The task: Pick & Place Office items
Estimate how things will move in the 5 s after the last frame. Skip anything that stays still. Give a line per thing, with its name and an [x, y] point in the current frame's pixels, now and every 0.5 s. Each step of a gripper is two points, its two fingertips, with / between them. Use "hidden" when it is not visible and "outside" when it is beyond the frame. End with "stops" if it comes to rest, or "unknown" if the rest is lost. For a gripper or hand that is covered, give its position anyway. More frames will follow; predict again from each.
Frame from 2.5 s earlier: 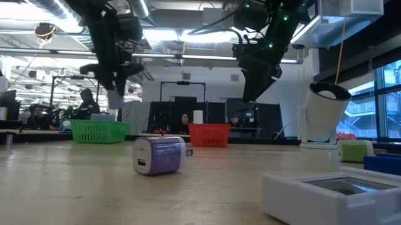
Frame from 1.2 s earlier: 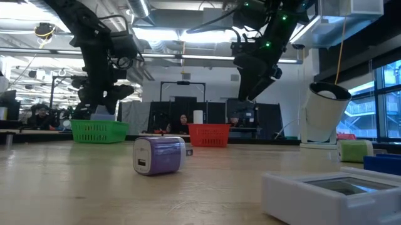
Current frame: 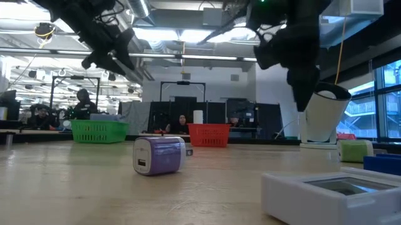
blue box: [387, 165] [387, 165] [387, 165] [385, 165] [381, 165] [377, 164] hidden hidden hidden hidden [211, 102]
robot's left gripper: [125, 75]/[134, 71] [130, 72]/[138, 66] [133, 71]/[141, 63] [140, 66]/[148, 57] [142, 62]/[150, 52] [142, 61]/[150, 51] [143, 58]/[151, 48] [143, 58]/[150, 48] [147, 50]/[154, 41] [148, 38]/[156, 31] [150, 40]/[157, 33]
robot's right gripper: [298, 101]/[301, 111] [355, 109]/[342, 123] outside/[352, 141] outside/[350, 149] outside/[348, 166] outside/[348, 173] [350, 163]/[327, 157] [232, 64]/[236, 65] [199, 17]/[206, 24] [200, 43]/[207, 47] [200, 103]/[209, 106]

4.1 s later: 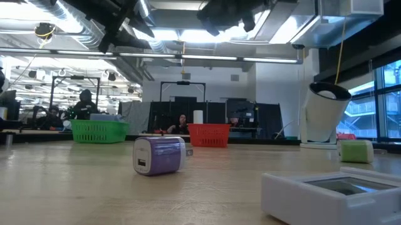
blue box: hidden hidden [211, 107] [213, 120] hidden hidden hidden hidden hidden hidden hidden
robot's left gripper: [148, 47]/[155, 38] [148, 37]/[155, 31] [151, 42]/[157, 34] [150, 46]/[156, 38] [145, 59]/[151, 49] [112, 66]/[119, 52] [1, 83]/[19, 77] outside outside outside outside
robot's right gripper: [200, 20]/[206, 26] [198, 59]/[206, 61] [199, 109]/[208, 112] [199, 116]/[208, 119] [196, 116]/[209, 121] [204, 89]/[218, 94] [222, 75]/[234, 80] [225, 78]/[236, 82] [228, 81]/[240, 83] [237, 85]/[249, 84] [236, 85]/[248, 84]

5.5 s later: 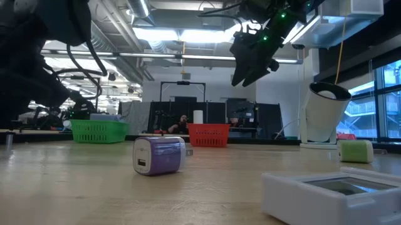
red utility knife: hidden hidden [117, 102] [204, 11] hidden [201, 41] [208, 105] [209, 118] hidden hidden hidden
robot's left gripper: outside outside [132, 100]/[145, 94] [204, 9]/outside outside [199, 41]/[206, 33] [210, 100]/[216, 98] [209, 114]/[216, 112] [210, 95]/[220, 90] [150, 74]/[158, 57] outside
robot's right gripper: [233, 85]/[244, 86] [233, 85]/[244, 86] [232, 85]/[243, 87] [230, 83]/[241, 89] [230, 83]/[241, 89] [235, 88]/[248, 91] [236, 88]/[250, 93] [236, 88]/[250, 93] [238, 90]/[252, 94] stops

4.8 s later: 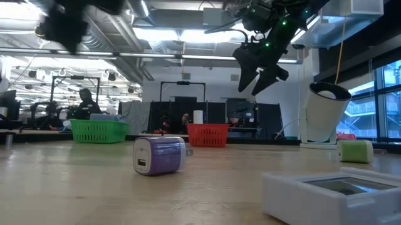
teal utility knife: hidden hidden hidden hidden hidden hidden hidden hidden hidden [139, 31] [171, 11]
robot's left gripper: [75, 56]/[80, 28] outside outside outside outside outside outside outside outside [128, 39]/[136, 32] [169, 5]/outside

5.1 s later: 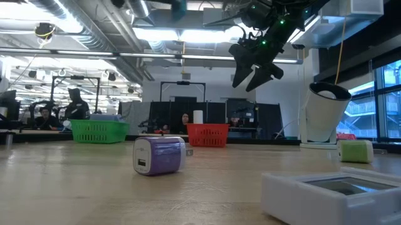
teal utility knife: [179, 6] hidden [202, 43] [207, 81] [207, 117] hidden hidden hidden hidden hidden hidden
robot's left gripper: [175, 2]/outside outside [198, 9]/[206, 0] [208, 87]/[215, 85] [208, 114]/[215, 113] [208, 86]/[216, 80] [137, 84]/[144, 73] [30, 68]/[41, 50] outside outside outside

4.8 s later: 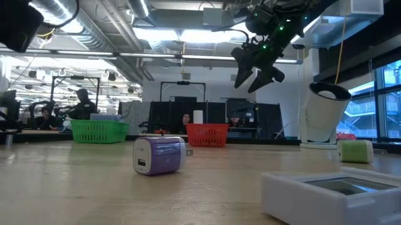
teal utility knife: hidden hidden hidden hidden [14, 109] [103, 77] [143, 53] [163, 55] [183, 57] [202, 59] [204, 91]
robot's left gripper: outside outside outside outside outside [101, 90]/[110, 83] [138, 64]/[146, 58] [172, 46]/[177, 40] [192, 32]/[194, 25] [203, 66]/[207, 62] [203, 122]/[208, 120]
robot's right gripper: [236, 87]/[249, 92] [236, 87]/[248, 92] [236, 87]/[248, 92] [236, 87]/[248, 92] [234, 87]/[247, 92] [225, 72]/[235, 82] [220, 34]/[228, 45] [227, 32]/[236, 41] [234, 40]/[244, 46] [237, 42]/[248, 46] [237, 43]/[248, 46]

